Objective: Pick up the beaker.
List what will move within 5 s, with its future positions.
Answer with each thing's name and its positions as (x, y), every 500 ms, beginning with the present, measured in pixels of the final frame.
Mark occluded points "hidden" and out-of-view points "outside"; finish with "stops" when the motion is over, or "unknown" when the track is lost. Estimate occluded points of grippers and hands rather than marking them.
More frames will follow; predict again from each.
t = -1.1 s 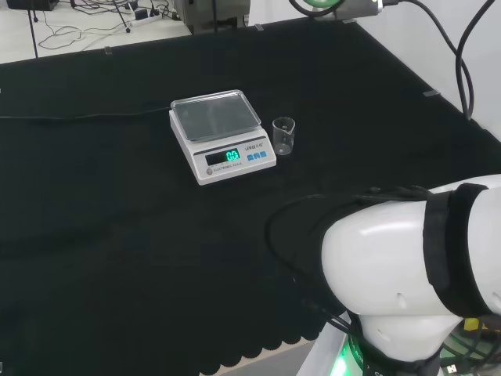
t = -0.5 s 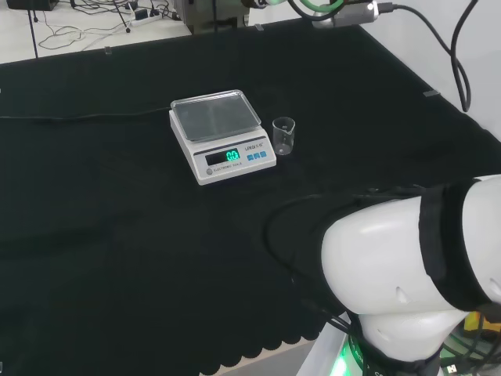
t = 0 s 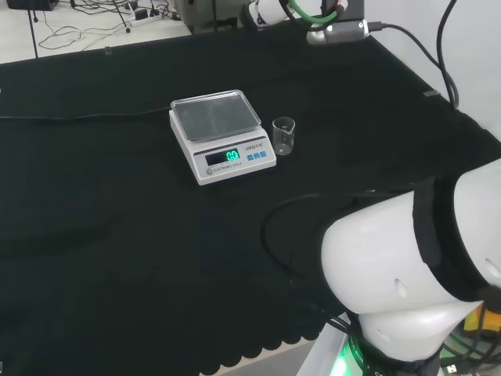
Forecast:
robot's hand: (258, 3) (262, 27) (252, 39) (253, 51) (260, 66) (270, 83) (272, 91) (273, 101) (275, 108) (272, 117) (276, 120)

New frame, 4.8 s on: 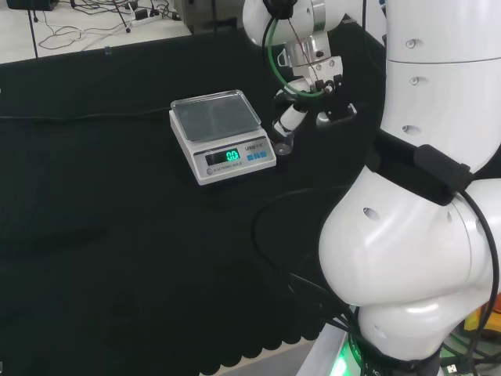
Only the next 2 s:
robot's hand: (274, 121) (278, 120) (276, 124) (277, 133) (279, 130)

